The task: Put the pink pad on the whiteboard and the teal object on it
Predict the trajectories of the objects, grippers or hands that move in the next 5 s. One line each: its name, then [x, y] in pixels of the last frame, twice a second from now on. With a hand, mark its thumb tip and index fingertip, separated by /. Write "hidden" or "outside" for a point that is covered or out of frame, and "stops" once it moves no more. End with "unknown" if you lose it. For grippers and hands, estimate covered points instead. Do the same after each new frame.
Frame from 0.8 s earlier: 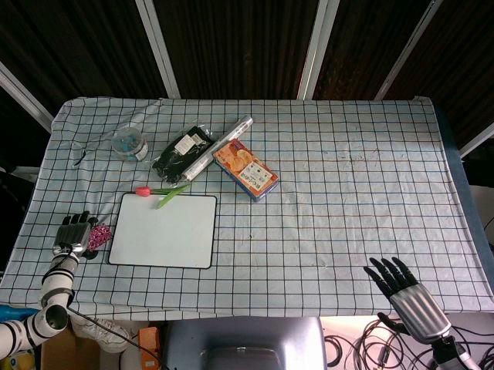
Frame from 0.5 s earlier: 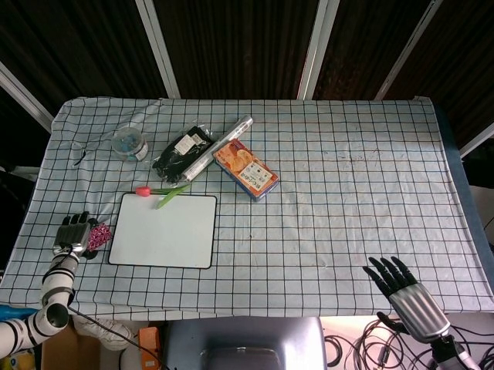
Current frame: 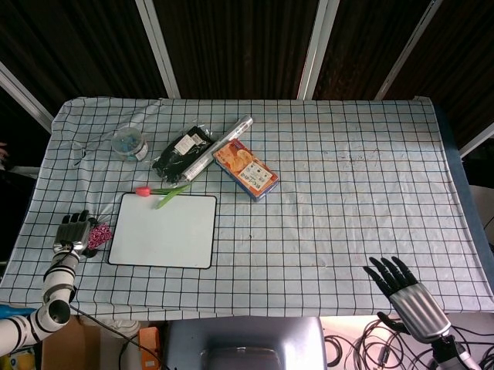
pink patterned pad: [97, 236] [96, 236] [98, 235] [102, 230] [116, 227] [137, 226] [155, 229] stops
left robot hand: [96, 250]/[95, 222] [91, 248]/[91, 225] [90, 245]/[91, 227] [96, 238]/[96, 223] [111, 234]/[111, 218] [133, 234]/[133, 216] [144, 241]/[146, 203] [93, 259]/[96, 235] [82, 264]/[84, 244] [75, 266]/[76, 250] [73, 264]/[73, 253]

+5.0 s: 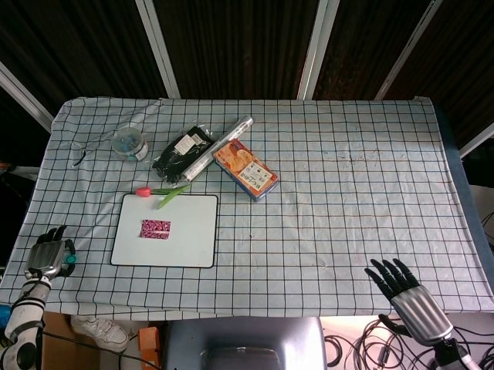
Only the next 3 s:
small round teal object: [70, 259] [72, 257] [113, 238] [147, 225] [151, 228] stops
left robot hand: [73, 264]/[73, 253] [74, 262]/[74, 251] [114, 244]/[116, 232] [147, 231]/[150, 219] [151, 235]/[154, 215] [128, 251]/[133, 216] [93, 273]/[97, 233]
right robot hand: [380, 315]/[365, 269] [381, 315]/[366, 269] [382, 314]/[368, 268] [383, 314]/[370, 267] [386, 313]/[374, 266] stops

